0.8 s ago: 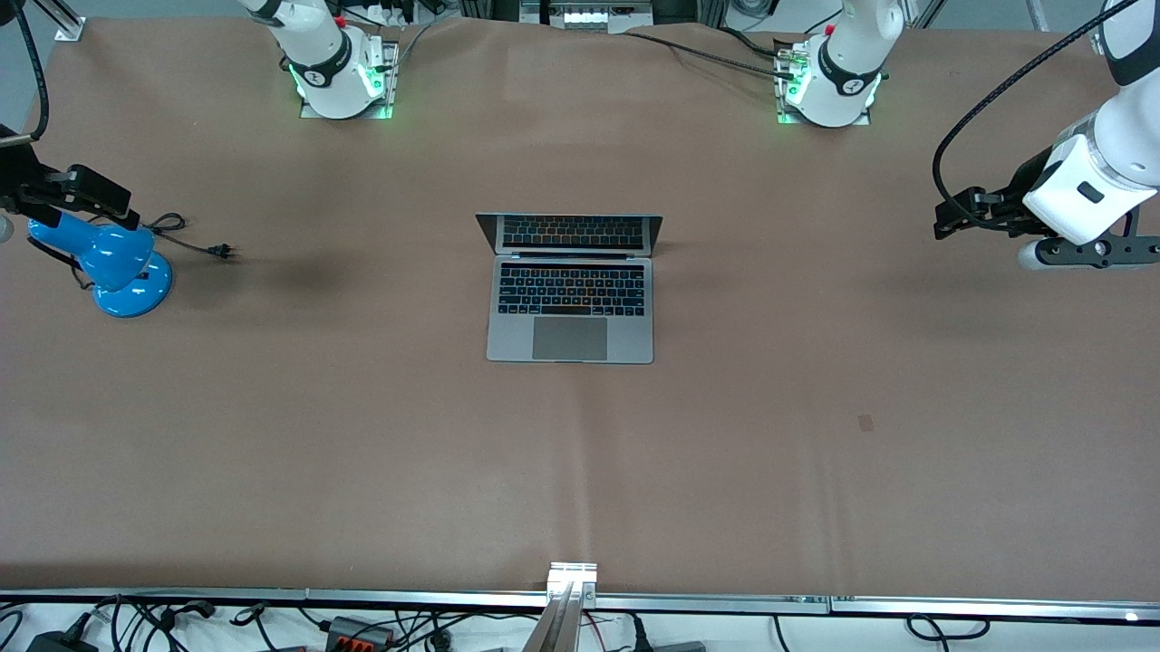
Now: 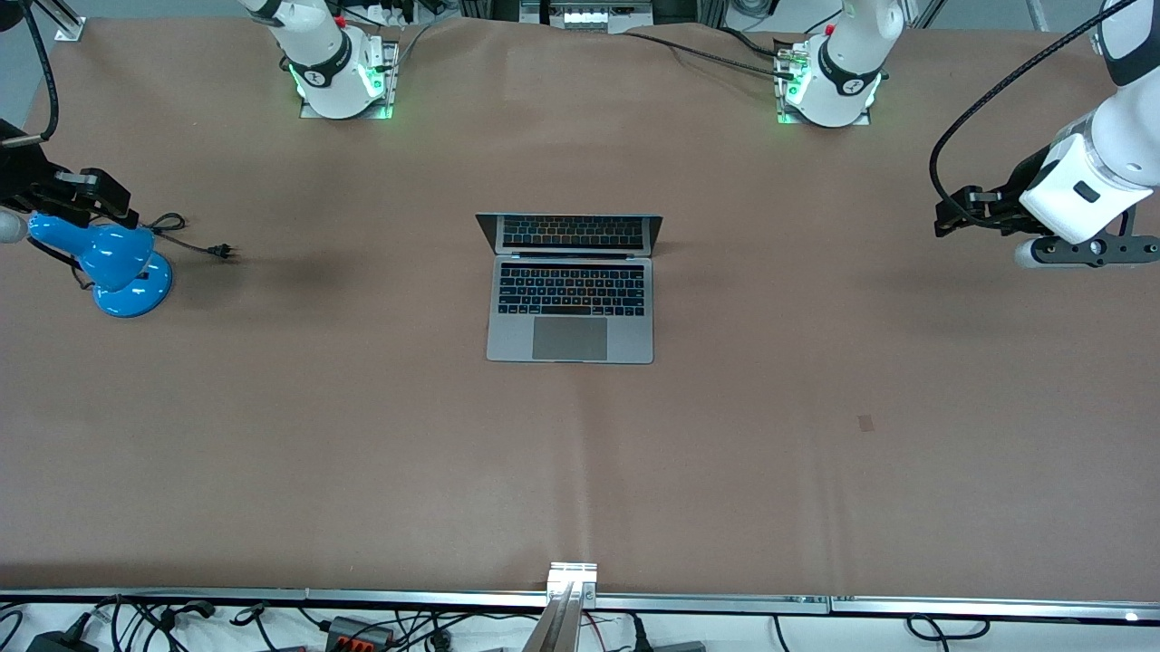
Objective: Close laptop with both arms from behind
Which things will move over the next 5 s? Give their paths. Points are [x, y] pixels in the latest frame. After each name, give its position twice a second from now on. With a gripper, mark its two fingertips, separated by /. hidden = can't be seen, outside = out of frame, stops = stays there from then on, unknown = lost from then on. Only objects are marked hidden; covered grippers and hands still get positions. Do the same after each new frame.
robot's left gripper: [938, 230]/[1000, 229] [954, 223]/[966, 222] [865, 205]/[865, 205] [732, 187]/[733, 187] [663, 178]/[663, 178] [648, 191]/[648, 191] [645, 209]/[645, 209] [644, 239]/[644, 239] [648, 273]/[648, 273] [644, 306]/[645, 306] [635, 314]/[636, 315]
robot's right gripper: [87, 222]/[135, 223] [117, 221]/[118, 221] [182, 213]/[182, 213] [318, 189]/[318, 189] [434, 162]/[434, 162] [495, 161]/[496, 161] [496, 202]/[497, 201] [496, 232]/[497, 232] [492, 266]/[492, 266] [489, 308]/[489, 308] [494, 333]/[495, 333]

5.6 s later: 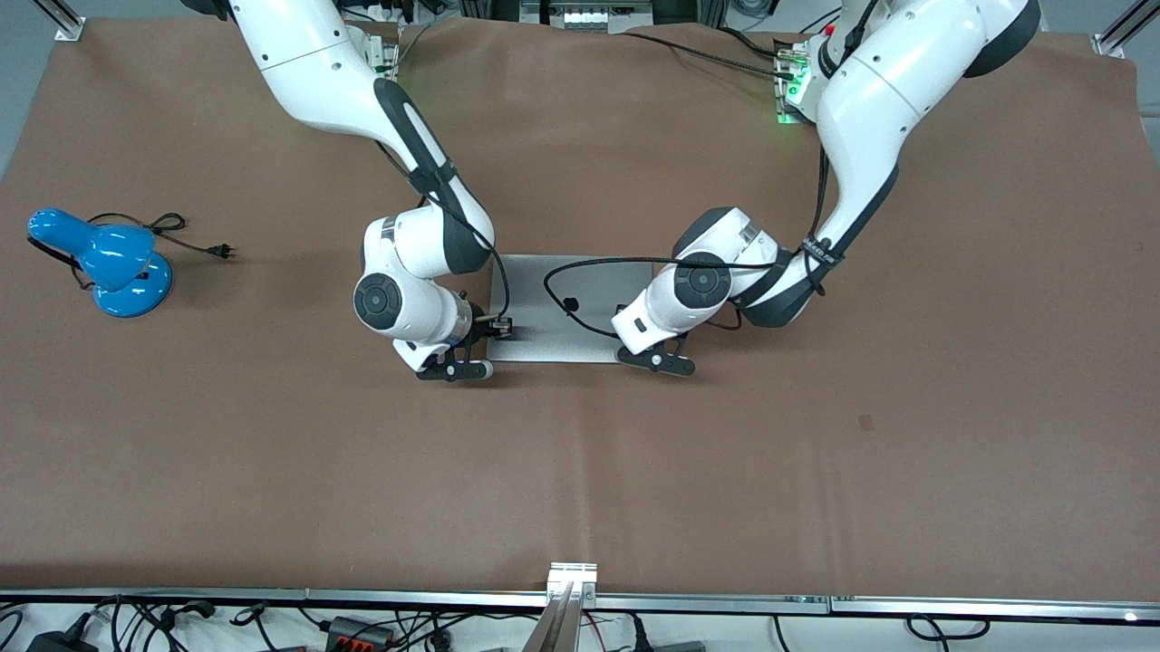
robot's left gripper: [641, 328]/[641, 328] [716, 295]/[716, 295] [832, 225]/[833, 225] [887, 225]/[904, 225] [921, 243]/[978, 249] [940, 236]/[1009, 241] stops
robot's right gripper: [498, 334]/[498, 334] [497, 344]/[497, 344] [394, 336]/[395, 336] [285, 312]/[300, 312] [176, 315]/[238, 319] [77, 315]/[143, 322] [59, 302]/[130, 307] [67, 259]/[138, 262] [69, 232]/[141, 235] stops

